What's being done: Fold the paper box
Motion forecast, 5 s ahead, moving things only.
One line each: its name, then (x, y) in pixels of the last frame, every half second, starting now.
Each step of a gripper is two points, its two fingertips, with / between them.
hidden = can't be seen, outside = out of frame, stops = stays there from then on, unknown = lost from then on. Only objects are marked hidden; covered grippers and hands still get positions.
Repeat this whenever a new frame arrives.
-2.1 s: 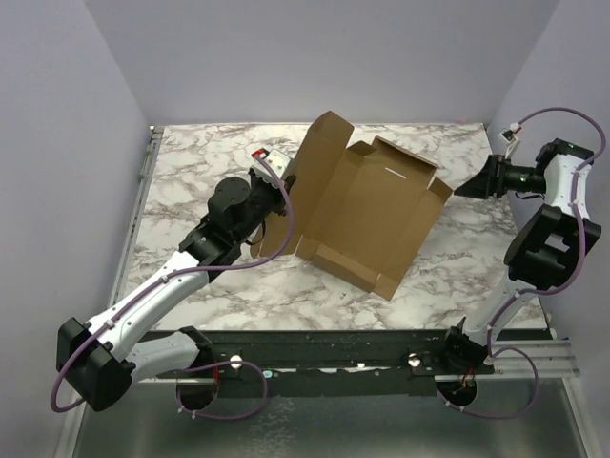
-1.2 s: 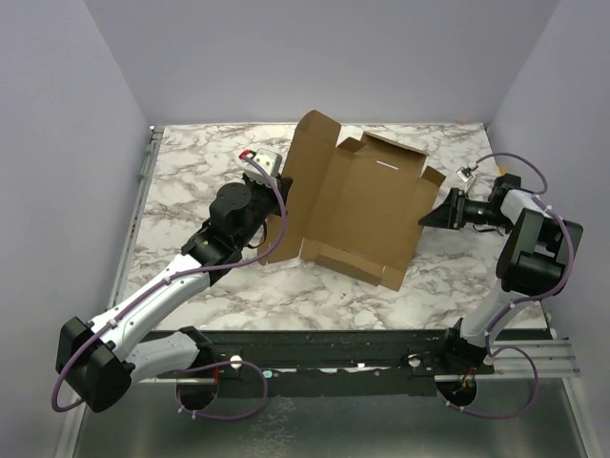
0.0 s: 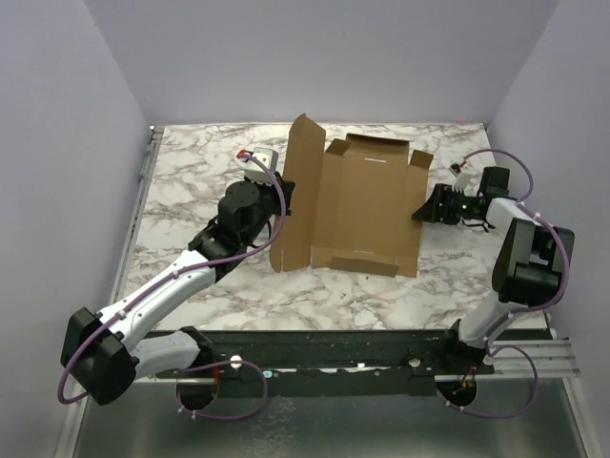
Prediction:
brown cardboard box: (349, 201) (348, 196) (348, 200) (349, 199) (350, 210) (352, 221) (352, 227) (350, 227) (349, 225) (349, 228) (345, 225)
robot's left gripper: (293, 182)/(293, 182) (304, 177)/(304, 177) (319, 182)/(319, 182) (322, 176)/(322, 176) (330, 178)/(330, 178) (329, 189)/(329, 189) (325, 191)/(325, 191) (321, 192)/(321, 192) (321, 192)/(321, 192) (313, 192)/(313, 192) (304, 187)/(304, 187)
robot's right gripper: (413, 216)/(426, 217) (407, 211)/(407, 211) (393, 212)/(394, 212) (394, 214)/(395, 214) (389, 217)/(393, 217) (391, 224)/(396, 224) (393, 231)/(405, 228) (395, 239)/(399, 239) (397, 227)/(400, 226) (410, 240)/(424, 232) (411, 293)/(408, 260)

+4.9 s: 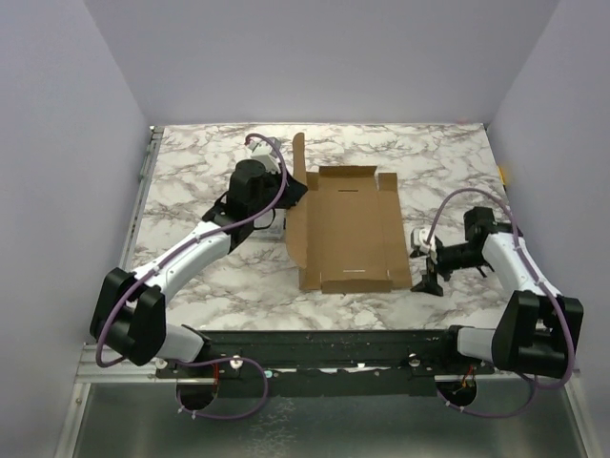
brown cardboard box: (345, 225) (344, 223) (344, 223) (343, 223) (340, 223) (338, 225) (336, 227) (336, 233) (336, 237) stops
robot's left gripper: (305, 188)/(305, 188) (307, 184)/(308, 184) (308, 184)/(308, 184) (308, 184)/(308, 184) (309, 184)/(309, 184) (310, 186)/(310, 186) (310, 188)/(310, 188) (305, 194)/(305, 194) (305, 197)/(305, 197) (305, 199)/(305, 199) (299, 203)/(299, 203)
robot's right gripper: (411, 287)/(411, 256) (411, 284)/(405, 253) (408, 282)/(402, 254) (406, 276)/(402, 257) (403, 249)/(402, 239) (391, 260)/(391, 252) (384, 258)/(388, 247) (407, 227)/(416, 223) (394, 237)/(402, 242) (385, 232)/(392, 239) (381, 232)/(388, 239)

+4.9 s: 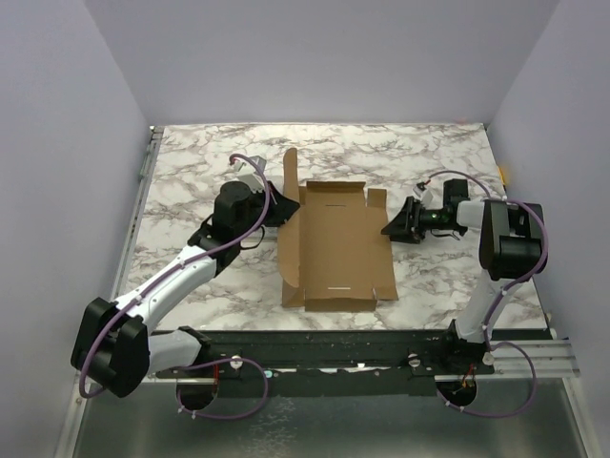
brown cardboard box: (335, 241) (347, 226) (350, 224) (350, 224) (351, 225) (351, 226) (350, 225) (350, 224) (352, 225) (355, 222) (355, 218)
robot's left gripper: (298, 203)/(298, 203) (304, 193)/(304, 193) (304, 190)/(304, 190) (305, 188)/(305, 188) (304, 191)/(304, 191) (304, 191)/(304, 191) (303, 191)/(303, 191) (304, 188)/(304, 188) (320, 185)/(321, 185) (332, 182)/(332, 182) (339, 179)/(339, 179)
robot's right gripper: (382, 232)/(389, 239) (382, 232)/(389, 238) (390, 227)/(401, 229) (393, 232)/(405, 234) (398, 234)/(410, 237) (400, 238)/(411, 240) (404, 238)/(415, 239) (408, 239)/(413, 239) (399, 242)/(405, 242) (394, 232)/(402, 232) (390, 232)/(400, 232)

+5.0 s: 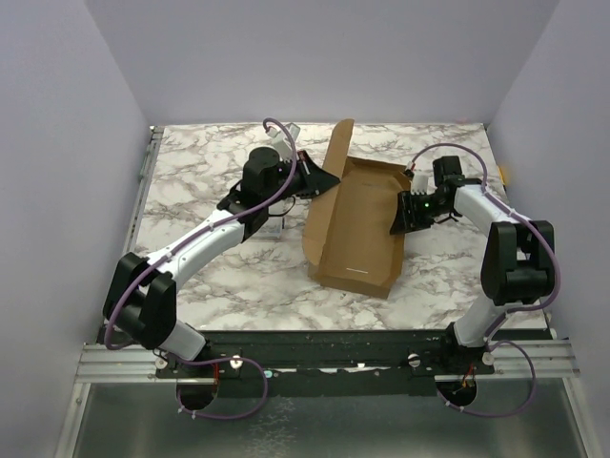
brown cardboard box: (355, 218) (354, 220) (358, 215) (358, 220) (354, 226) (352, 227) (352, 228) (352, 229) (352, 231) stops
robot's left gripper: (339, 179)/(339, 179) (341, 182)/(341, 182) (349, 175)/(349, 175) (352, 181)/(352, 181) (353, 187)/(353, 187) (354, 187)/(354, 187) (358, 187)/(358, 187) stops
robot's right gripper: (390, 232)/(400, 232) (390, 230)/(398, 230) (392, 226)/(398, 228) (396, 226)/(400, 229) (396, 225)/(397, 227) (395, 221)/(396, 224) (395, 220)/(396, 222) (392, 221)/(394, 225) (394, 227)/(395, 228) (396, 232)/(398, 230) (399, 228)/(400, 221)

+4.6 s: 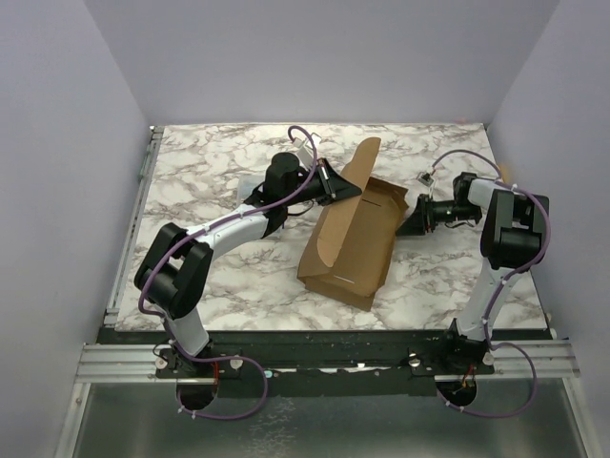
brown cardboard box: (352, 234) (352, 235) (352, 235) (352, 236) (353, 236) (353, 237) (352, 238) (350, 239) (348, 241) (344, 248) (346, 247)
robot's left gripper: (361, 190)/(361, 190) (360, 190)/(360, 190) (360, 191)/(360, 191) (361, 191)/(361, 191) (362, 192)/(362, 192) (366, 191)/(366, 190) (369, 192)/(369, 192) (370, 199)/(370, 199) (361, 201)/(362, 201) stops
robot's right gripper: (396, 232)/(398, 230) (399, 229)/(399, 221) (399, 235)/(400, 228) (401, 222)/(407, 209) (401, 224)/(406, 204) (401, 224)/(402, 207) (400, 223)/(401, 211) (400, 226)/(401, 213) (400, 228)/(400, 222) stops

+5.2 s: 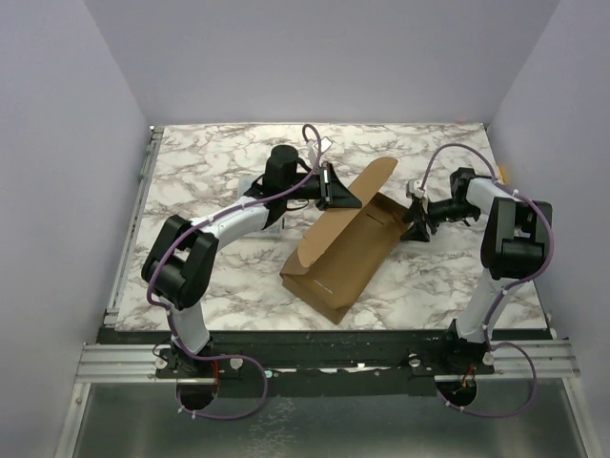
brown cardboard box: (346, 246) (345, 247) (344, 249) (343, 252) (343, 254) stops
robot's left gripper: (361, 203)/(361, 203) (361, 204)/(361, 204) (361, 205)/(361, 205) (368, 217)/(368, 217) (366, 219)/(366, 219) (363, 219)/(363, 219) (359, 217)/(359, 217) (359, 218)/(359, 218) (354, 216)/(354, 216) (351, 218)/(351, 218) (363, 225)/(363, 225)
robot's right gripper: (400, 238)/(400, 223) (396, 244)/(396, 230) (397, 247)/(396, 235) (397, 249)/(398, 236) (397, 247)/(400, 233) (398, 245)/(402, 230) (398, 244)/(399, 241) (397, 246)/(398, 236) (400, 250)/(402, 238) (402, 255)/(405, 241) (402, 248)/(406, 238)

